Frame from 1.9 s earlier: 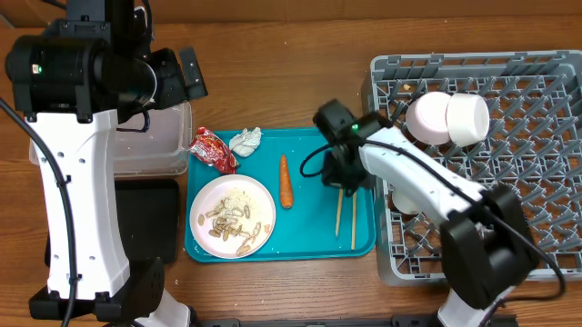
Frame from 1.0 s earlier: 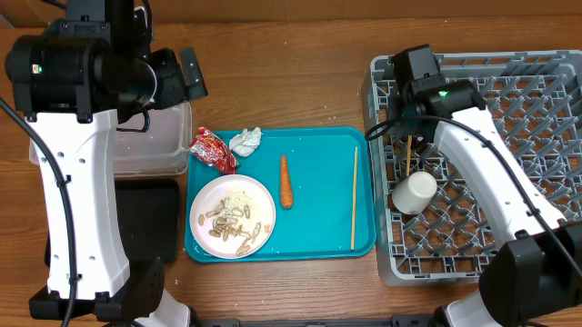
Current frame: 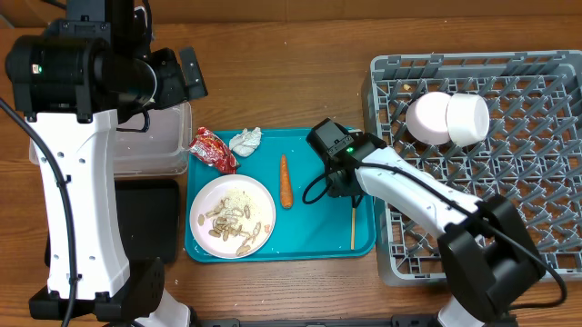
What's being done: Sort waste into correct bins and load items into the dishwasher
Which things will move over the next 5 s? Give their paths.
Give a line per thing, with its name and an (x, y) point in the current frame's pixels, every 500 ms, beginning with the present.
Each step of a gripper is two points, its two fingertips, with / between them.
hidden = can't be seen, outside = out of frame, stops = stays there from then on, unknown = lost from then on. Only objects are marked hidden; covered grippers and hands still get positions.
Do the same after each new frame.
wooden chopstick: (354, 198) (354, 198) (351, 202) (365, 189) (394, 145) (392, 136) (385, 154) stops
robot's left gripper: (147, 101)/(202, 82) (147, 101)/(202, 82) (147, 101)/(201, 82) (147, 101)/(202, 82) (147, 101)/(201, 82) (147, 101)/(202, 82) (148, 101)/(202, 82) (157, 88)/(209, 66) (232, 109)/(271, 108) (281, 182)/(304, 180) (272, 179)/(301, 178)
robot's right gripper: (346, 183)/(364, 181) (348, 188)/(364, 186) (347, 193)/(350, 192) (344, 172)/(344, 172) (406, 108)/(407, 108) (393, 122)/(406, 121) (430, 95)/(492, 105) (463, 122)/(527, 137) (459, 119)/(523, 134) (451, 114)/(513, 129) (434, 108)/(494, 121)

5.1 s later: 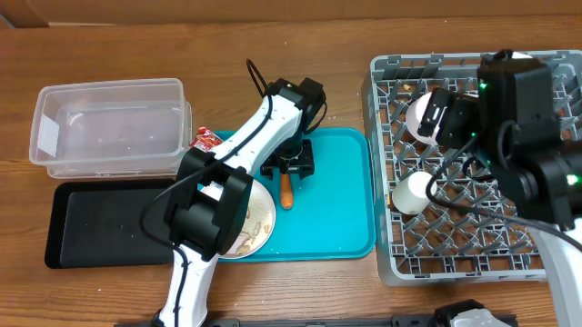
orange carrot: (286, 183) (276, 183) (274, 153) (211, 154) (140, 217) (129, 242) (114, 247) stops
crumpled white napkin: hidden hidden (246, 142) (246, 142) (246, 142) (246, 142) (246, 142) hidden hidden (145, 113) (145, 113)
robot's left gripper: (273, 179)/(300, 178) (271, 186)/(279, 186) (268, 154)/(276, 153) (201, 144)/(210, 141) (143, 223)/(150, 217) (115, 244)/(129, 221) (186, 168)/(224, 159) (241, 140)/(272, 149) (197, 117)/(197, 117) (207, 125)/(239, 122) (216, 153)/(232, 150)
robot's right gripper: (431, 108)/(490, 120) (424, 105)/(481, 116) (459, 113)/(523, 129) (491, 131)/(558, 156) (494, 131)/(556, 163) stops

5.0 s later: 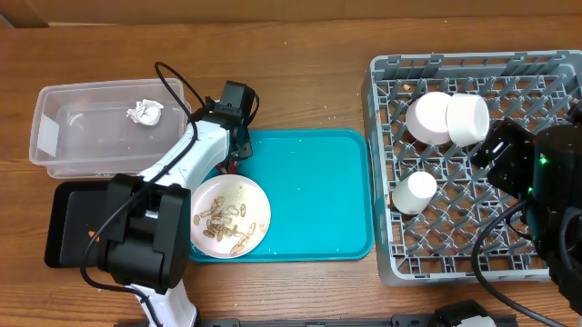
red snack wrapper: (213, 151) (215, 123) (167, 124) (135, 137) stops
pale pink plate: (227, 216) (227, 216) (227, 216) (227, 216) (227, 216) (227, 216) (227, 197) (234, 194) (237, 196) (206, 192) (140, 188)
rice and peanut scraps: (228, 219) (228, 219) (228, 219) (228, 219) (228, 219) (228, 219) (227, 193) (232, 190) (233, 193) (203, 191) (143, 205)
robot's left gripper: (216, 153)/(232, 150) (230, 141)/(230, 141) (169, 112)/(169, 111) (184, 139)/(201, 135) (273, 194)/(282, 197) (261, 211)/(271, 213) (265, 199)/(265, 199) (274, 197)/(274, 197) (276, 210)/(276, 210) (242, 189)/(242, 189) (172, 164)/(173, 164)

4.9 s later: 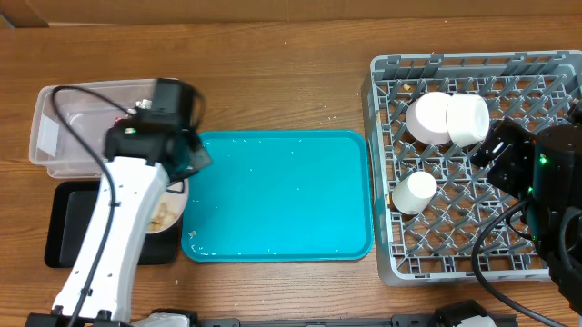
pale pink plate: (144, 190) (127, 182) (123, 186) (133, 192) (141, 180) (135, 195) (130, 195) (192, 119) (322, 48) (395, 79) (404, 109)
rice and peanut scraps: (147, 202) (125, 218) (123, 227) (130, 233) (128, 227) stops
robot's left gripper: (181, 165)/(181, 165) (155, 158)/(155, 158) (137, 166)/(138, 166) (141, 173)/(141, 172) (154, 172)/(154, 172) (149, 185)/(149, 185) (133, 184)/(133, 184) (186, 119)/(186, 119) (344, 57)/(344, 57) (402, 96)/(402, 96) (407, 112)/(407, 112)

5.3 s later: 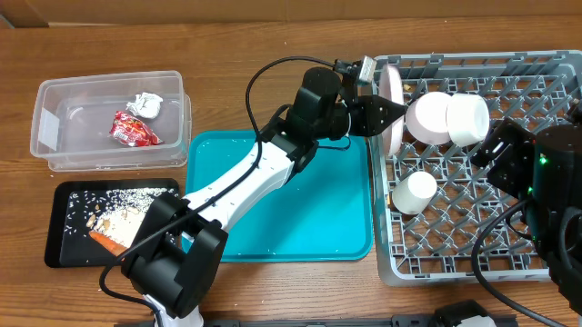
pale pink plate: (391, 110) (406, 135) stops
robot's left gripper: (399, 109)/(403, 109) (370, 114)/(401, 109) (272, 83)/(314, 77) (173, 113)/(232, 110) (172, 112)/(230, 109) (171, 112)/(230, 109) (172, 112)/(230, 109) (172, 112)/(230, 109) (172, 112)/(230, 109) (171, 115)/(229, 111) (132, 128)/(192, 122)
robot's right gripper: (494, 131)/(556, 163) (494, 131)/(556, 163) (494, 131)/(556, 163) (494, 131)/(556, 163) (500, 135)/(562, 168) (561, 147)/outside (474, 177)/(511, 205) (459, 176)/(490, 198) stops

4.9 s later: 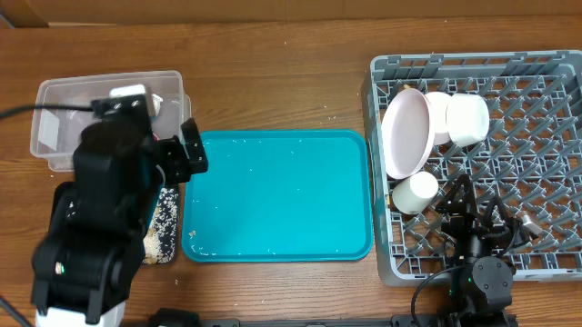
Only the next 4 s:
robot's left gripper: (130, 131)/(192, 122) (153, 151)/(209, 159) (153, 183)/(208, 189) (167, 190)/(216, 195) stops

